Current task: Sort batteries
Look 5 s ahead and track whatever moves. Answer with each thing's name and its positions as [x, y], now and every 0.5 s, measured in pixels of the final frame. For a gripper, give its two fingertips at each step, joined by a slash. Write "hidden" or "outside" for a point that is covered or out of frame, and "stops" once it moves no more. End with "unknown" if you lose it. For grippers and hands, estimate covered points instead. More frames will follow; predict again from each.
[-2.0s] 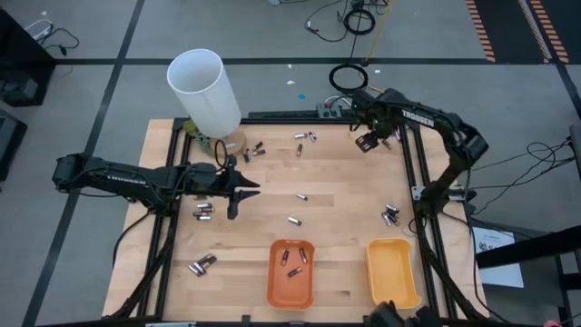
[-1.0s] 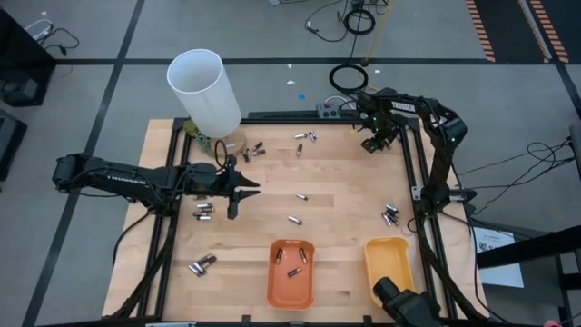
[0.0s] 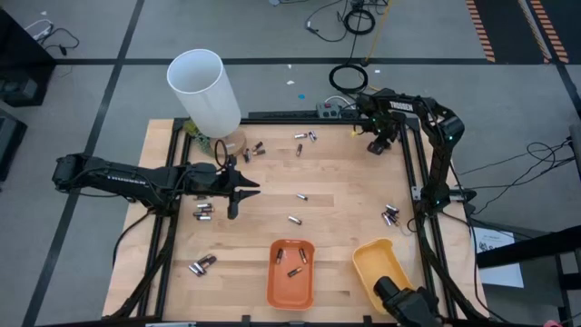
yellow tray: [384, 275] [385, 273] [382, 276] [380, 276] [378, 276] [377, 276] [375, 277] [369, 280] [365, 282] stops
robot's right gripper: [388, 149]/[393, 143] [388, 149]/[392, 143] [386, 150]/[390, 145] [389, 148]/[390, 146] [388, 148]/[389, 147] [382, 151]/[385, 147] [385, 152]/[385, 151] [385, 151]/[386, 150] [382, 138]/[382, 137] [360, 138]/[360, 137] [324, 169]/[324, 168]

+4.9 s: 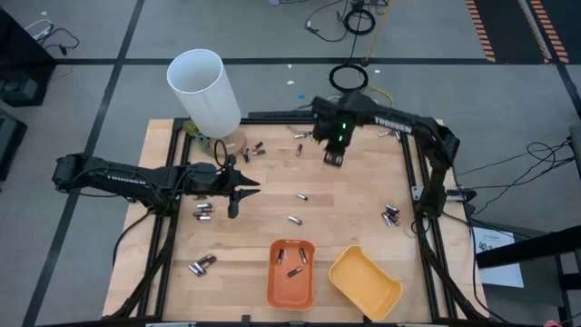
yellow tray: [365, 282] [365, 282] [365, 282] [365, 282] [365, 282] [365, 282] [365, 282] [365, 282] [364, 282] [359, 278] [353, 275]
robot's left gripper: [260, 184]/[261, 190] [261, 183]/[262, 189] [261, 206]/[260, 212] [260, 210]/[259, 216] [261, 209]/[259, 216] [261, 208]/[259, 215] [261, 208]/[260, 215] [264, 211]/[263, 217] [271, 226]/[269, 232] stops
robot's right gripper: [332, 157]/[333, 156] [297, 230]/[297, 228] [299, 251]/[299, 249] [300, 256]/[300, 252] [302, 259]/[302, 252] [338, 260]/[338, 255] [343, 260]/[342, 255] [343, 256]/[340, 251] [343, 255]/[342, 251] [355, 247]/[355, 247] [360, 240]/[360, 240]

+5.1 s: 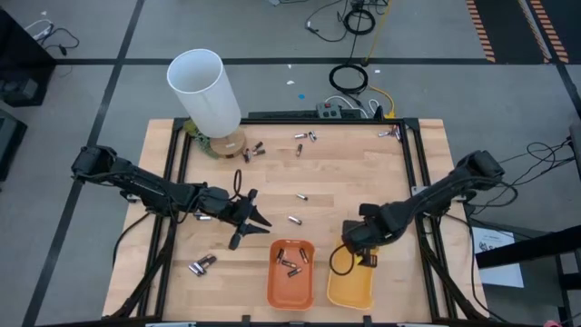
black and copper battery: [204, 259] [204, 259] [204, 259] hidden hidden hidden hidden hidden hidden [252, 253] [267, 254]
black and copper battery: [210, 262] [210, 262] [210, 262] [210, 262] [210, 262] [210, 262] [210, 263] [214, 268] [217, 272] hidden hidden
robot's left gripper: [272, 227]/[270, 232] [272, 226]/[270, 232] [274, 221]/[273, 226] [266, 233]/[265, 238] [227, 243]/[227, 247] [206, 258]/[207, 262] [202, 259]/[203, 263] [207, 254]/[208, 258] [220, 250]/[221, 253] [245, 262]/[245, 264] [274, 253]/[274, 255]
robot's right gripper: [361, 241]/[361, 241] [357, 244]/[357, 244] [358, 246]/[357, 240] [347, 245]/[345, 233] [304, 219]/[306, 207] [296, 212]/[297, 201] stops

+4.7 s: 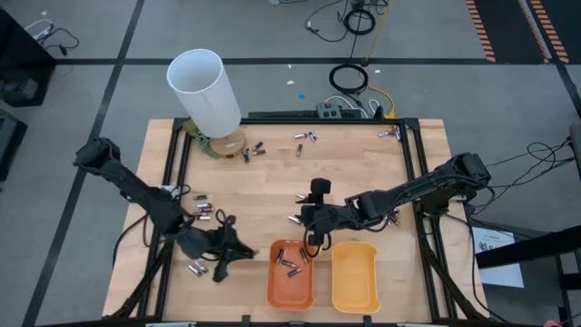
black and copper battery: [252, 253] [277, 254] hidden hidden hidden [294, 253] stops
black and copper battery: hidden [220, 276] [220, 277] hidden hidden hidden hidden hidden hidden hidden [212, 263]
robot's left gripper: [256, 253]/[255, 256] [286, 254]/[285, 257] [293, 254]/[293, 256] [293, 253]/[292, 259] [284, 249]/[283, 256] [233, 256]/[234, 264] [232, 279]/[232, 286] [227, 282]/[227, 289] [221, 278]/[222, 285] [224, 240]/[226, 247] [213, 196]/[217, 201]

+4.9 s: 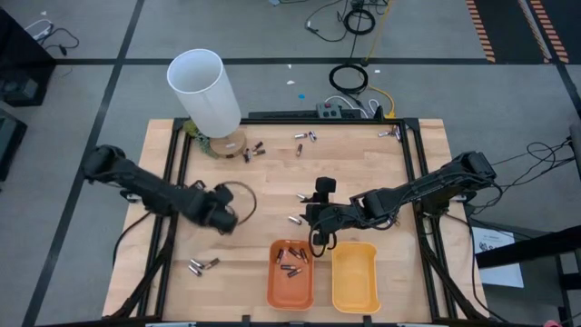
black and copper battery: hidden hidden [200, 197] [200, 197] [200, 198] [200, 199] [201, 200] hidden [260, 219] [274, 236] [286, 249]
robot's left gripper: [216, 201]/[220, 206] [209, 187]/[212, 192] [201, 189]/[203, 195] [200, 192]/[202, 198] [203, 195]/[205, 201] [199, 198]/[200, 203] [202, 199]/[203, 202] [218, 195]/[218, 197] [258, 216]/[258, 219] [283, 244]/[282, 247] [291, 250]/[291, 253]
robot's right gripper: [301, 213]/[302, 202] [302, 213]/[302, 202] [302, 213]/[303, 202] [304, 213]/[304, 202] [304, 213]/[304, 202] [304, 213]/[304, 202] [304, 213]/[304, 202] [304, 213]/[304, 202] [304, 212]/[304, 201] [306, 212]/[306, 201] [357, 214]/[359, 204]

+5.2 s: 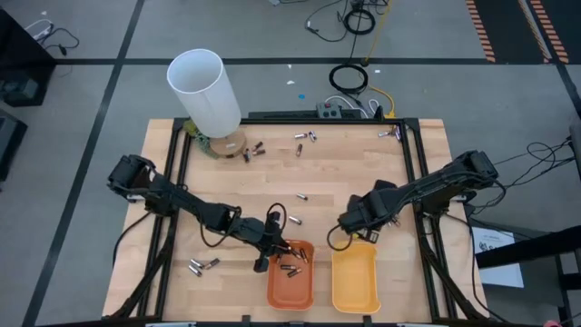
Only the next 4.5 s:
black and copper battery: [290, 251] [290, 253] [294, 258] [299, 265] stops
black and copper battery: [294, 272] [294, 272] [294, 272] [295, 276] [297, 283] [300, 292] stops
robot's left gripper: [291, 250]/[290, 253] [291, 250]/[290, 254] [291, 248]/[289, 257] [295, 248]/[292, 259] [291, 241]/[287, 254] [289, 238]/[285, 250] [286, 238]/[283, 250] [285, 238]/[281, 250] [276, 229]/[273, 241] [270, 225]/[267, 237]
robot's right gripper: [375, 217]/[379, 207] [400, 224]/[404, 214] [399, 226]/[402, 218] [399, 228]/[403, 221] [398, 228]/[402, 220] [396, 225]/[399, 218] [396, 228]/[400, 221] [395, 226]/[396, 224] [391, 217]/[392, 216] [361, 214]/[362, 212]

